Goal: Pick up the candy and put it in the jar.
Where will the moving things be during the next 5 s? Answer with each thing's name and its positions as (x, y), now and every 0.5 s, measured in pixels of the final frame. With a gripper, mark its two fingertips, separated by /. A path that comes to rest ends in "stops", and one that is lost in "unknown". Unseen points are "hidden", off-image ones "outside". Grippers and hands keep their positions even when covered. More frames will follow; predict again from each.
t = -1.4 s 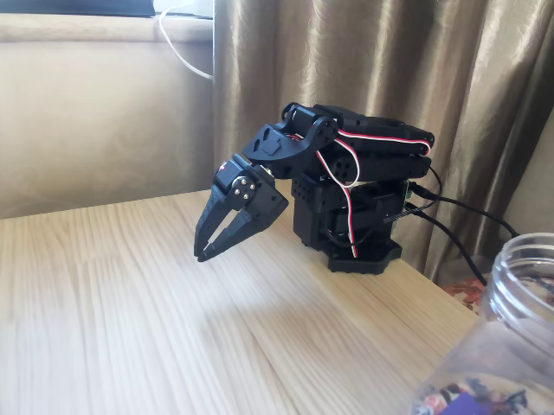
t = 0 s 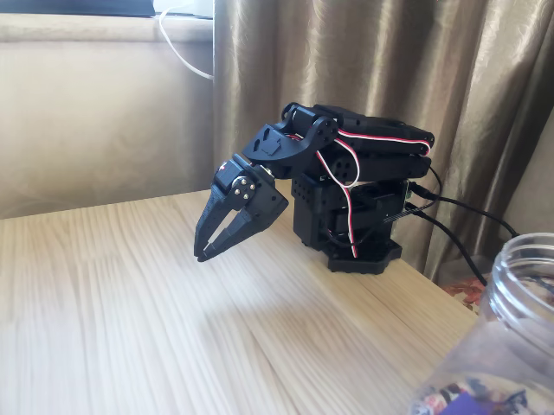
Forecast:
black robot gripper: (196, 255)/(200, 260) (196, 255)/(200, 260) (196, 255)/(200, 260) (196, 255)/(200, 260) (196, 255)/(200, 260) (196, 255)/(200, 260) (196, 255)/(200, 260) (196, 255)/(200, 260) (196, 255)/(200, 260) (196, 256)/(201, 262) (173, 227)/(178, 233)

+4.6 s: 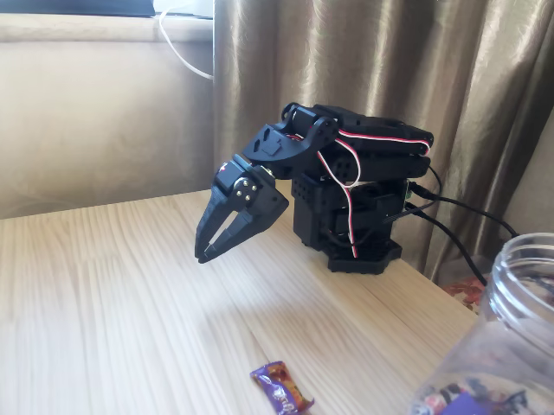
black robot gripper: (197, 257)/(201, 262) (179, 231)/(185, 236) (206, 246)/(219, 247) (239, 260)/(263, 260) (255, 302)/(287, 299) (271, 344)/(311, 337) (276, 369)/(317, 361) (273, 383)/(309, 375) (270, 397)/(302, 390) (266, 392)/(297, 385) (277, 330)/(291, 333)

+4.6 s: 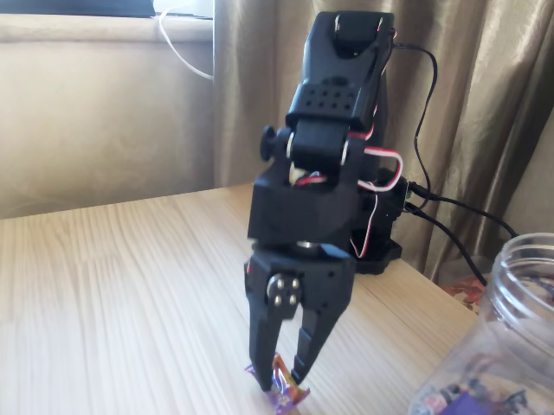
purple and orange wrapped candy: (279, 385) hidden hidden hidden hidden hidden hidden hidden hidden (361, 188) hidden
black robot gripper: (266, 390)/(296, 383) (280, 315)/(289, 320) (314, 398)/(320, 395) (298, 405)/(304, 403) (282, 412)/(289, 412) (272, 413)/(282, 413) (262, 413)/(273, 413) (281, 367)/(289, 364) (320, 286)/(326, 280) (358, 206)/(362, 195) (467, 211)/(469, 202)

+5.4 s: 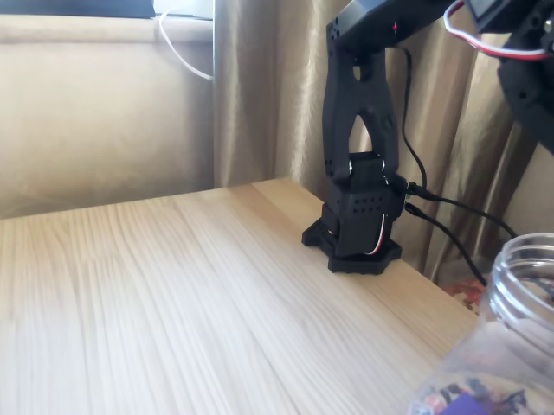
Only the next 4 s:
black robot gripper: (552, 214)/(552, 207) (552, 272)/(552, 255) (536, 261)/(528, 242) (300, 230)/(301, 227) (172, 223)/(178, 230) (199, 250)/(204, 255) (207, 260)/(213, 266) (206, 262)/(212, 268) (207, 267)/(211, 271)

